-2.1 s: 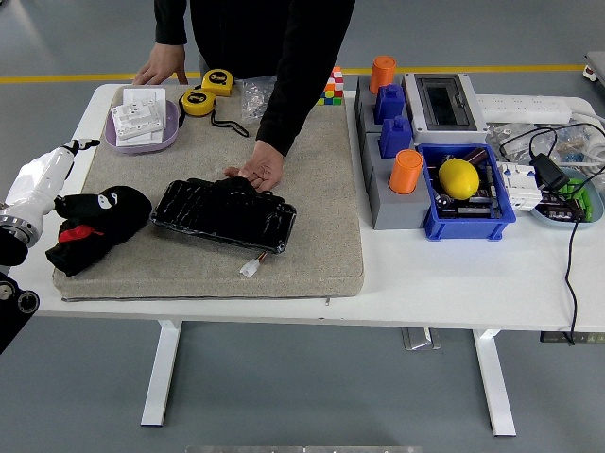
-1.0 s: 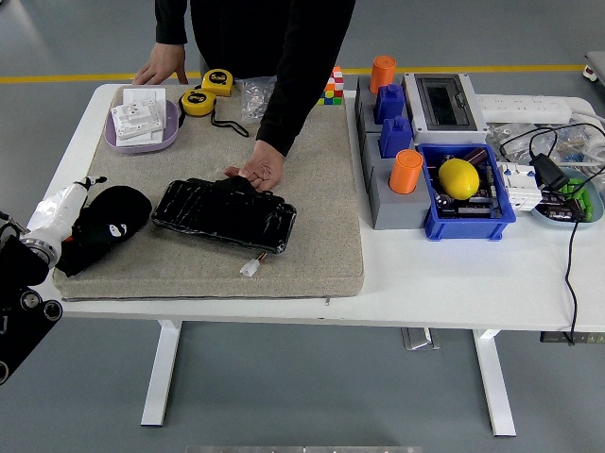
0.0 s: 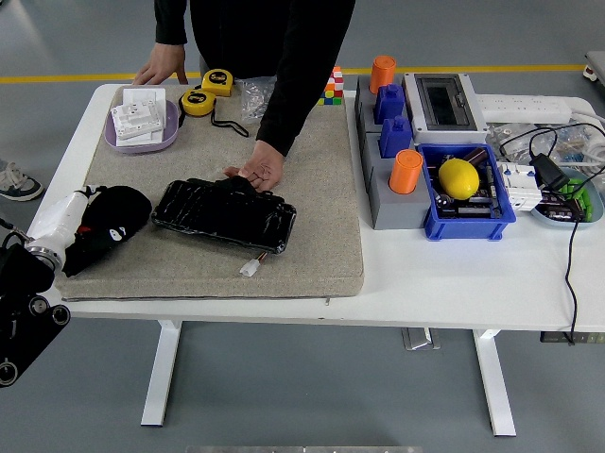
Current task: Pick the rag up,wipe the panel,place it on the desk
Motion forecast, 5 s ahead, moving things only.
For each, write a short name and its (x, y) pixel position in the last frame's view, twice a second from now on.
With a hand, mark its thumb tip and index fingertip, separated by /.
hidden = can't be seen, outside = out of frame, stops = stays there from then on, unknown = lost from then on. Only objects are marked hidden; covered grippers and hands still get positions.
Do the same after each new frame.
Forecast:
black rag with red tag: (100, 229) (103, 231) (99, 233) (102, 231) (110, 205) (138, 196) (173, 201) (215, 211) (251, 223) (263, 228) (247, 222)
white and black robot hand: (136, 232)/(105, 190) (133, 228)/(102, 196) (128, 226)/(95, 201) (130, 224)/(96, 199) (138, 197)/(104, 170) (167, 189)/(139, 159) (204, 196)/(178, 164) (244, 211)/(225, 173) (278, 227)/(265, 188) (290, 234)/(279, 195) (275, 225)/(262, 188)

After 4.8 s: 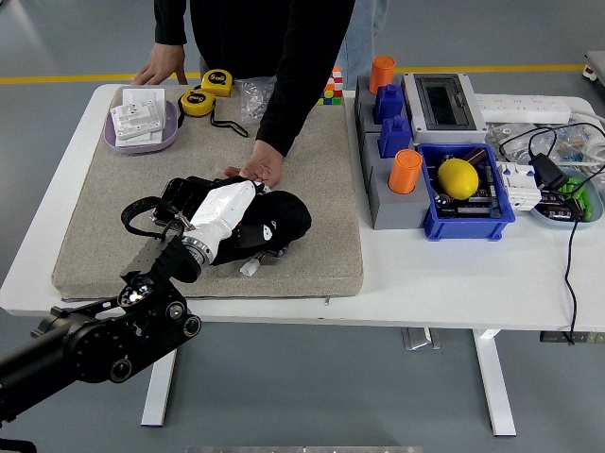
black rag with red tag: (257, 226) (231, 216) (202, 208) (175, 202) (158, 200) (169, 201) (200, 207) (235, 217) (261, 228) (263, 227) (243, 218)
white and black robot hand: (285, 230)/(273, 193) (260, 217)/(244, 180) (233, 206)/(212, 171) (205, 198)/(181, 165) (186, 194)/(160, 161) (199, 196)/(174, 163) (229, 205)/(207, 170) (263, 220)/(246, 183) (289, 234)/(276, 196) (291, 233)/(279, 195) (270, 222)/(256, 185)

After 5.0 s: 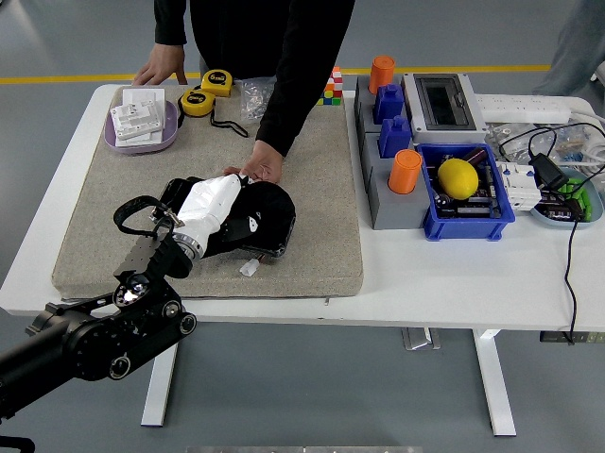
black rag with red tag: (243, 218) (217, 211) (188, 205) (163, 203) (156, 201) (188, 207) (223, 215) (250, 225) (260, 231) (239, 221) (204, 210)
white and black robot hand: (270, 222)/(256, 185) (246, 213)/(226, 176) (217, 205)/(195, 172) (191, 201)/(166, 169) (183, 199)/(157, 167) (215, 207)/(193, 173) (249, 218)/(231, 182) (276, 232)/(263, 193) (285, 238)/(274, 198) (264, 226)/(250, 188) (231, 210)/(211, 175)

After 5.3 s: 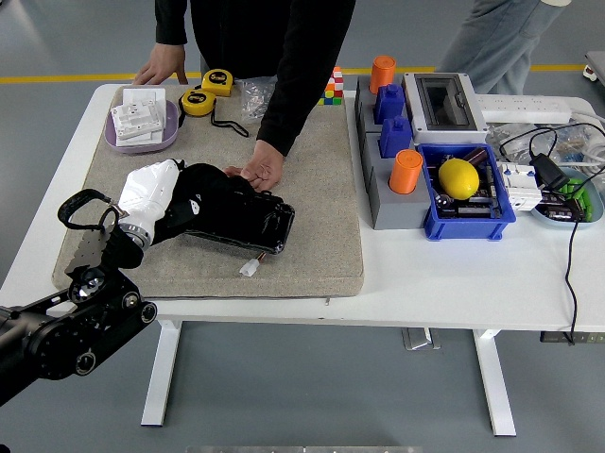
black rag with red tag: (184, 205) (154, 199) (131, 197) (109, 199) (100, 215) (101, 229) stops
white and black robot hand: (213, 203)/(190, 169) (181, 195)/(157, 163) (157, 193)/(129, 163) (135, 194)/(105, 164) (127, 210)/(96, 181) (128, 225)/(97, 196) (130, 225)/(100, 195) (136, 218)/(102, 190) (141, 210)/(104, 184) (141, 190)/(106, 168) (143, 154)/(108, 134)

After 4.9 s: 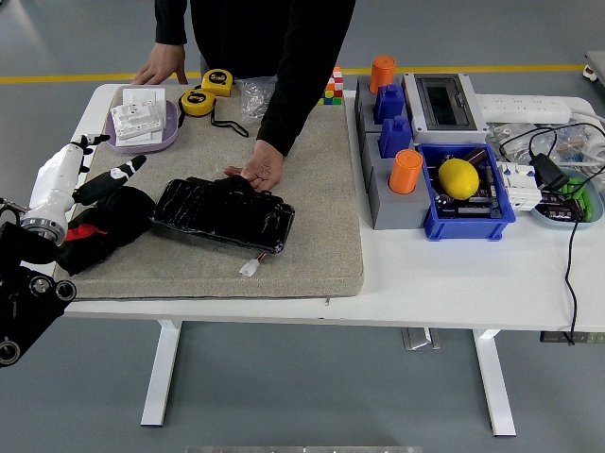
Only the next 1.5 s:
white and black robot hand: (144, 159)/(109, 138) (140, 143)/(108, 121) (137, 135)/(105, 110) (132, 131)/(100, 104)

